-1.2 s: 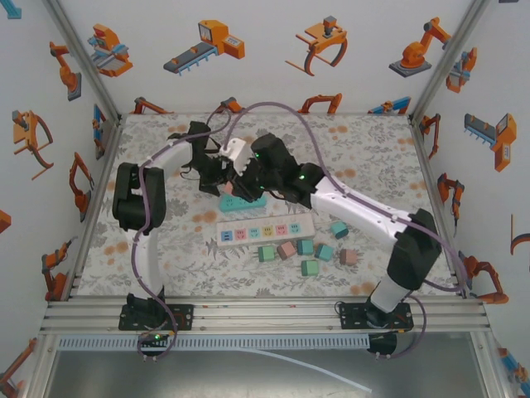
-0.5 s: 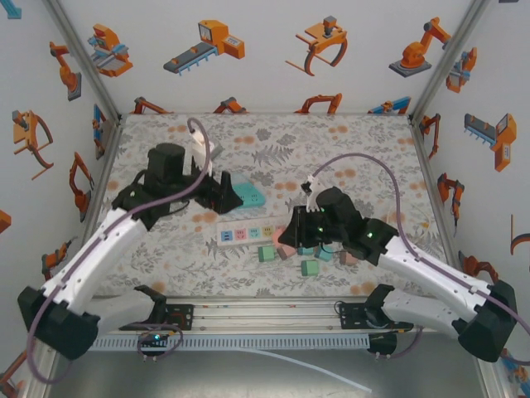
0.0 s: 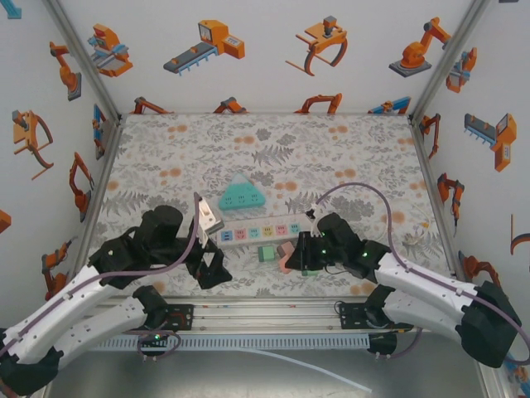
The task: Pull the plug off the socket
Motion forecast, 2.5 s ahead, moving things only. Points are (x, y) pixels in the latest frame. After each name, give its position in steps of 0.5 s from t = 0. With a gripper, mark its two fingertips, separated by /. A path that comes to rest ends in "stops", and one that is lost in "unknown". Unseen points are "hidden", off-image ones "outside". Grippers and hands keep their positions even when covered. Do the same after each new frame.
robot's left gripper: (222, 238)/(235, 263) (225, 244)/(239, 268) (223, 236)/(239, 261) (179, 207)/(209, 219) (142, 210)/(172, 208) (152, 190)/(179, 189)
robot's right gripper: (287, 249)/(294, 249) (281, 252)/(288, 252) (287, 246)/(296, 245) (350, 192)/(376, 198) (361, 192)/(389, 198) (359, 187)/(386, 191)

